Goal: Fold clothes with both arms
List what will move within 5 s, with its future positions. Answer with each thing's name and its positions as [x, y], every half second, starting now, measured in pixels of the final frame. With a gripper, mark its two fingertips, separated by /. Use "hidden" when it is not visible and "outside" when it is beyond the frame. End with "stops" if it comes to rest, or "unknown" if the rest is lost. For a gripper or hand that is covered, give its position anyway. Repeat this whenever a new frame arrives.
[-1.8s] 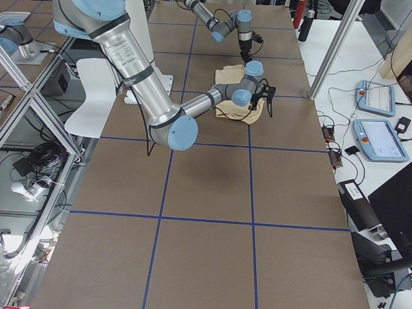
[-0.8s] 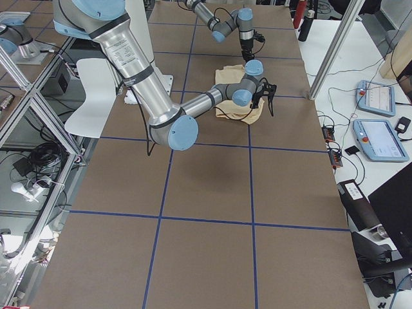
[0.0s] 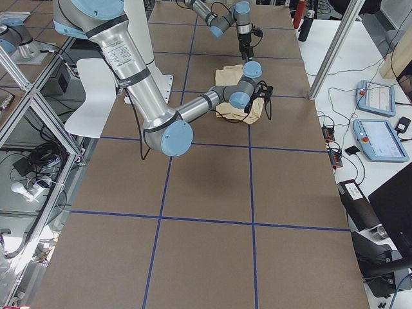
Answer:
pale yellow shirt: [238, 94] [238, 94] [238, 94] [238, 94] [238, 94] [238, 94] [238, 94] [236, 95] [224, 100] [212, 106] [204, 107]
robot's right gripper: [253, 99]/[248, 112] [231, 102]/[226, 116] [217, 106]/[212, 118] [217, 109]/[213, 117] [218, 112]/[217, 115] [217, 113]/[217, 113] [216, 110]/[216, 110] [216, 109]/[215, 109] [200, 111]/[200, 111] [176, 117]/[176, 117] [152, 114]/[152, 114]

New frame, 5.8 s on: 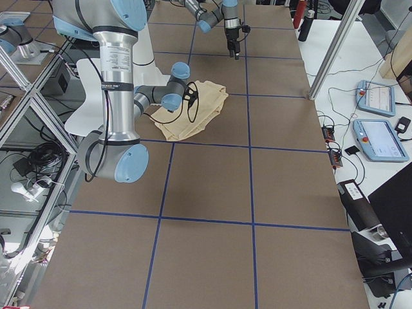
pale yellow shirt: [189, 110] [189, 110] [189, 110] [189, 110] [189, 110] [189, 110] [189, 110] [192, 109] [195, 107] [199, 105] [208, 102]
robot's left gripper: [232, 58]/[236, 61] [207, 65]/[212, 68] [193, 75]/[198, 79] [193, 78]/[198, 83] [193, 80]/[197, 84] [194, 81]/[197, 85] [194, 82]/[197, 85] [197, 83]/[197, 83] [203, 80]/[203, 80] [218, 77]/[218, 77] [236, 76]/[236, 76]
robot's right gripper: [178, 102]/[172, 111] [202, 93]/[197, 108] [210, 93]/[206, 108] [211, 93]/[207, 108] [211, 93]/[207, 108] [211, 93]/[207, 108] [211, 94]/[207, 109] [211, 95]/[207, 109] stops

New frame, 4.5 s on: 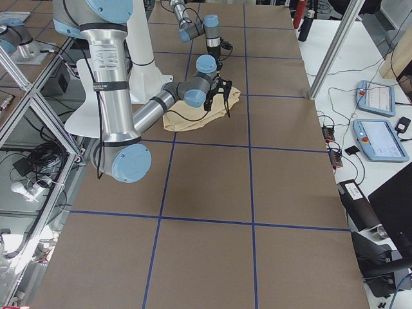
pale yellow shirt: [199, 106] [208, 102] [217, 98] [223, 95] stops
robot's left gripper: [217, 77]/[217, 77] [235, 76]/[236, 76] [250, 78]/[250, 78] [254, 76]/[256, 77] [246, 63]/[251, 66] [239, 53]/[244, 57] stops
robot's right gripper: [214, 95]/[210, 110] [215, 96]/[210, 110] [215, 96]/[210, 111] [215, 96]/[210, 110] [214, 94]/[211, 108] [205, 91]/[205, 101] [197, 97]/[200, 105] [195, 100]/[198, 109] [193, 102]/[196, 111] [195, 104]/[197, 112] [198, 109]/[200, 117]

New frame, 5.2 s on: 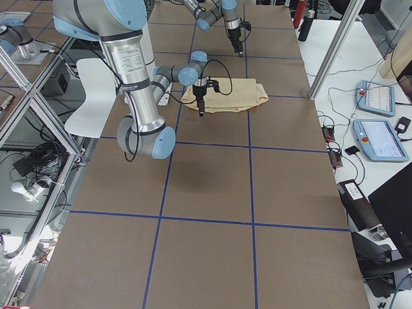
robot's right gripper: [199, 107]/[201, 116] [204, 98]/[208, 107] [199, 96]/[203, 106] [198, 100]/[200, 105] [199, 102]/[200, 104] [200, 103]/[200, 103] [199, 104]/[199, 104] [197, 112]/[197, 112] [201, 105]/[203, 111] [216, 98]/[220, 107] [234, 102]/[238, 110]

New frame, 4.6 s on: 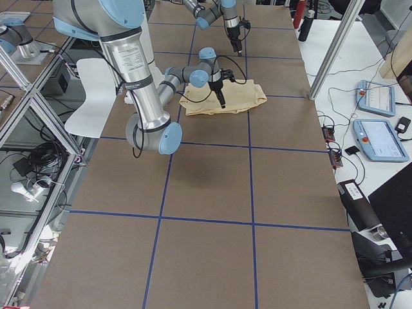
robot's left gripper: [236, 53]/[240, 57] [236, 53]/[240, 57] [236, 53]/[240, 57] [235, 53]/[239, 57] [235, 53]/[239, 57] [235, 53]/[239, 57] [234, 53]/[238, 57] [217, 62]/[221, 65] [199, 74]/[204, 75] [193, 78]/[197, 81] [192, 81]/[195, 84]
robot's right gripper: [220, 99]/[224, 108] [237, 101]/[242, 110] [242, 103]/[247, 112] [245, 109]/[250, 118] [248, 113]/[253, 122] [246, 112]/[252, 122] [236, 99]/[241, 110] [227, 92]/[227, 104] [222, 86]/[220, 99] stops

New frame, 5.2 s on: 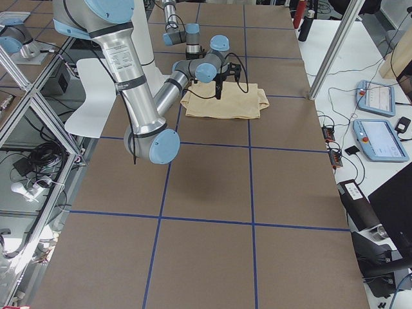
robot's right gripper: [220, 86]/[219, 99] [220, 86]/[219, 99] [220, 86]/[218, 99] [220, 86]/[218, 99] [218, 87]/[216, 99] [208, 86]/[202, 97] [196, 92]/[188, 102] [193, 100]/[185, 109] [194, 101]/[185, 110] stops

